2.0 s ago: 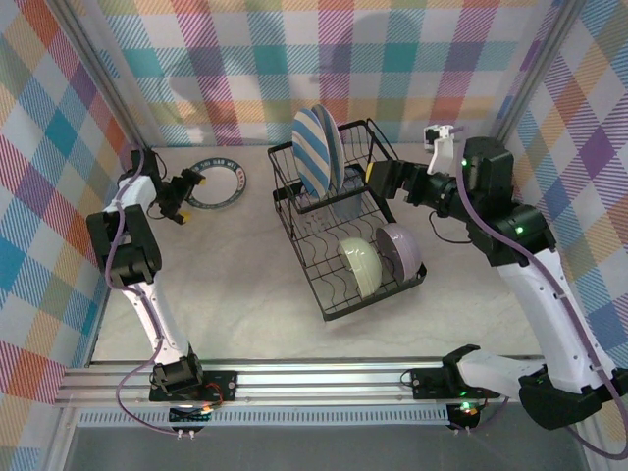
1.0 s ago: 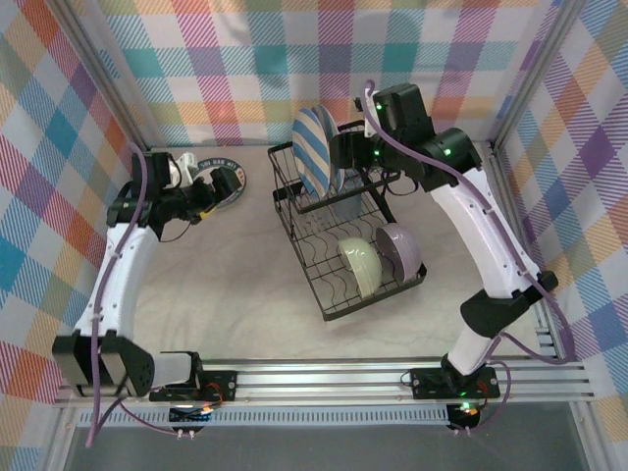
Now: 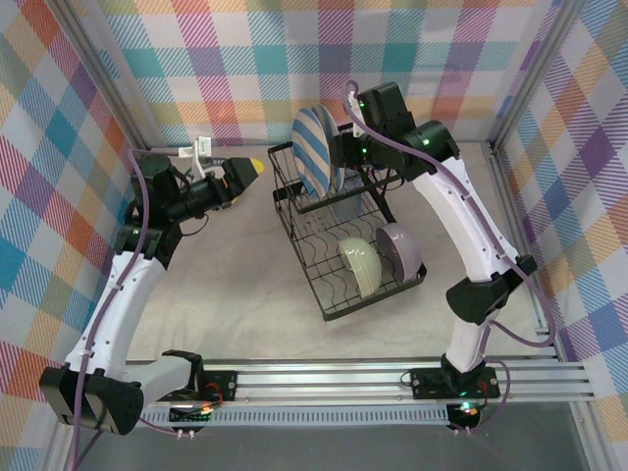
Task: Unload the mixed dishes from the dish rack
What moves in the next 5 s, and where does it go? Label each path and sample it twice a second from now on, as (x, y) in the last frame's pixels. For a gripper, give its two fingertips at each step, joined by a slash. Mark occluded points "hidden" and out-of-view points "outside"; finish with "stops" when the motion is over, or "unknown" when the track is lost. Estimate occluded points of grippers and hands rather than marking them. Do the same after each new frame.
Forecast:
blue and white striped plate: (327, 148) (326, 147) (326, 143) (335, 130) (363, 115) (394, 96) (370, 90) (343, 102) (339, 105) (339, 105) (324, 92)
robot's left gripper: (251, 181)/(263, 167) (254, 173)/(262, 159) (254, 174)/(262, 159) (255, 176)/(263, 160) (256, 174)/(264, 157) (258, 165)/(266, 147) (263, 139)/(270, 125) (288, 139)/(297, 127) (304, 137)/(311, 129) (307, 125)/(307, 124) (306, 125)/(306, 124)
robot's right gripper: (335, 151)/(352, 149) (339, 152)/(342, 151) (343, 149)/(343, 149) (355, 138)/(355, 137) (387, 123)/(388, 123) (458, 111)/(458, 111) (409, 106)/(409, 107) (390, 119)/(390, 120) (387, 121)/(387, 121) (385, 126)/(385, 126) (386, 112)/(399, 135)

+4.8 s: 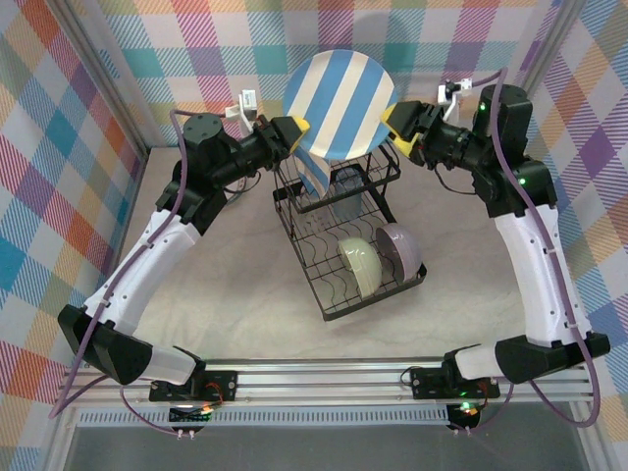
blue and white striped plate: (339, 105) (300, 72) (249, 80) (189, 115) (202, 153) (208, 171) (212, 180) stops
robot's left gripper: (308, 126)/(308, 125) (288, 112)/(288, 111) (175, 67)/(176, 66) (173, 135)/(173, 134) (187, 167)/(187, 166) (193, 183)/(193, 182) (197, 192)/(197, 191) (196, 200)/(199, 186) (192, 202)/(200, 179) (200, 207)/(213, 181) (182, 215)/(201, 190)
robot's right gripper: (383, 117)/(390, 131) (399, 117)/(413, 132) (399, 125)/(418, 132) (401, 134)/(420, 137) (385, 149)/(401, 156) (380, 162)/(395, 172) (379, 162)/(394, 173) (377, 161)/(394, 173) (377, 162)/(394, 174) (374, 170)/(394, 180) (349, 166)/(378, 169)

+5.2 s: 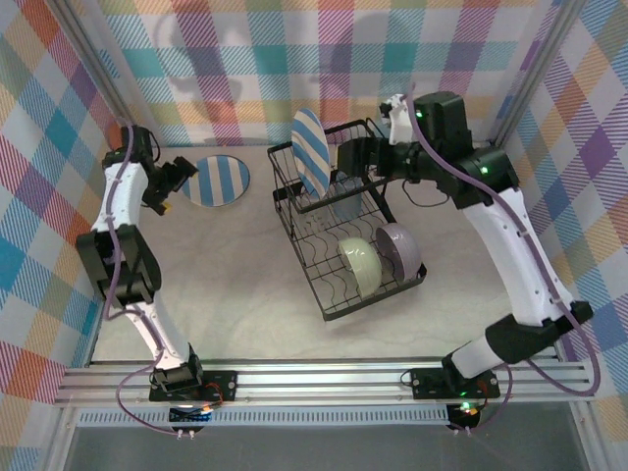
blue and white striped plate: (311, 154) (311, 154) (310, 154) (308, 151) (320, 145) (361, 114) (418, 121) (394, 149) (376, 149) stops
robot's left gripper: (172, 204)/(193, 178) (219, 192)/(239, 169) (264, 203)/(284, 184) (264, 202)/(284, 184) (260, 201)/(281, 183) (257, 191)/(279, 173) (268, 176)/(287, 160) (296, 163)/(311, 147) (325, 167)/(342, 155) (332, 164)/(341, 158) (338, 154)/(338, 154)
robot's right gripper: (338, 157)/(370, 157) (314, 148)/(343, 145) (310, 156)/(328, 153) (319, 151)/(322, 150) (329, 152)/(331, 151) (386, 131)/(388, 131) (440, 140)/(441, 141) (425, 164)/(425, 165) (410, 165)/(411, 166) stops

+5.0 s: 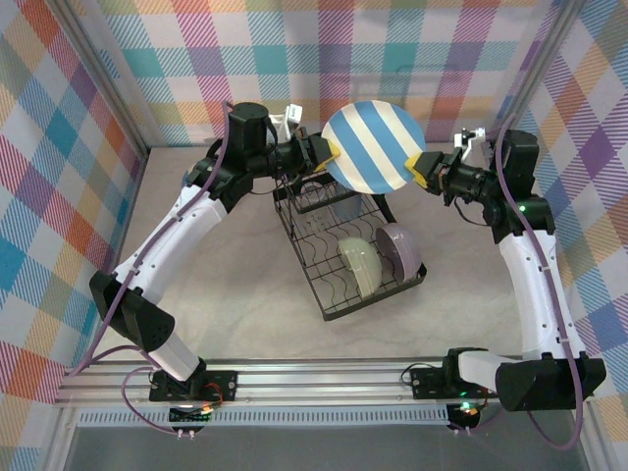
blue and white striped plate: (373, 147) (370, 133) (237, 83) (213, 135) (213, 160) (215, 175) (216, 179) stops
robot's left gripper: (338, 154)/(338, 154) (330, 138)/(331, 138) (213, 103)/(214, 102) (191, 149)/(191, 149) (190, 175)/(190, 175) (196, 187)/(196, 187) (197, 194)/(198, 187) (192, 202)/(201, 181) (197, 201)/(211, 179) (181, 207)/(200, 182) (187, 222)/(212, 197)
robot's right gripper: (406, 164)/(406, 165) (410, 140)/(416, 163) (414, 140)/(420, 159) (408, 144)/(414, 163) (402, 149)/(409, 169) (398, 180)/(406, 199) (397, 183)/(405, 203) (395, 186)/(404, 206) (396, 187)/(405, 206) (397, 191)/(409, 210) (412, 193)/(432, 218)

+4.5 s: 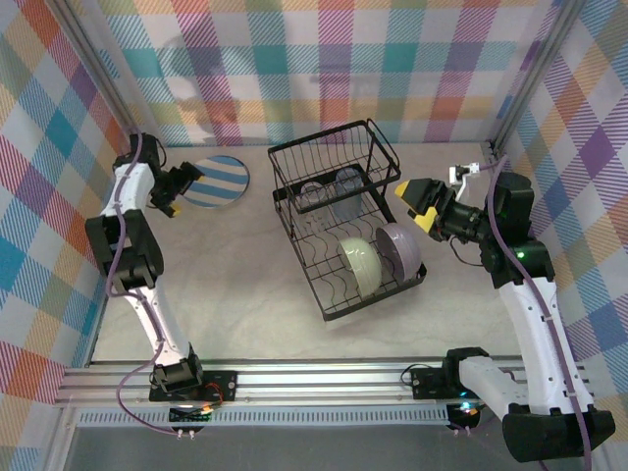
light green bowl: (360, 267) (360, 267) (360, 267) (360, 267) (360, 267) (357, 268) (351, 269) (350, 269) (350, 269) (347, 268) (343, 270)
purple bowl: (398, 252) (398, 252) (398, 252) (398, 252) (398, 252) (395, 254) (391, 257) (390, 257) stops
robot's left gripper: (182, 207)/(201, 182) (186, 221)/(211, 196) (252, 281)/(278, 272) (282, 284)/(305, 277) (300, 268)/(320, 259) (302, 264)/(322, 254) (286, 262)/(305, 251) (282, 256)/(301, 246) (328, 262)/(345, 255) (342, 261)/(354, 254) (342, 265)/(350, 258)
robot's right gripper: (397, 191)/(409, 210) (412, 193)/(432, 217) (428, 215)/(444, 242) (432, 242)/(439, 256) (426, 256)/(429, 262) (419, 259)/(421, 264) (412, 266)/(414, 270) (416, 267)/(421, 275) (412, 267)/(418, 274) (408, 266)/(414, 273) (406, 266)/(410, 273)

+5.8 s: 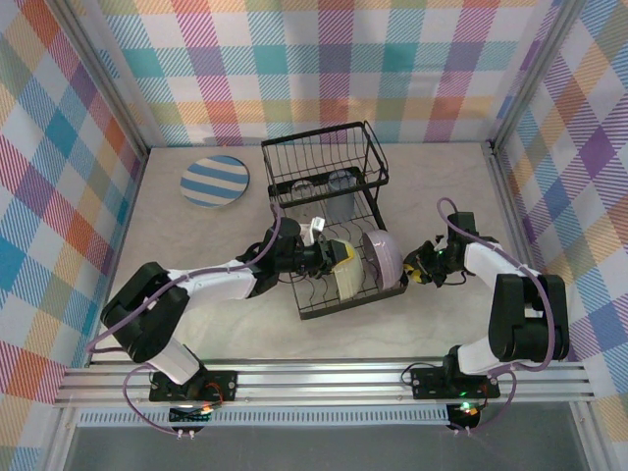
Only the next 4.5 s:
light green bowl: (346, 269) (348, 267) (349, 265) (352, 264) (355, 262) (355, 262) (353, 261) (349, 259) (341, 247) (320, 240)
robot's left gripper: (351, 260)/(354, 257) (357, 258)/(358, 256) (357, 259)/(357, 258) (359, 255)/(360, 253) (362, 247)/(362, 245) (361, 248)/(361, 246) (362, 247)/(363, 245) (360, 250)/(361, 248) (356, 244)/(357, 242) (342, 242)/(344, 242)
robot's right gripper: (403, 266)/(408, 273) (405, 266)/(409, 271) (405, 266)/(409, 271) (408, 264)/(411, 268) (408, 264)/(411, 268) (407, 264)/(410, 268) (406, 265)/(408, 268) (408, 265)/(410, 269) (417, 255)/(422, 263) (427, 233)/(439, 248)

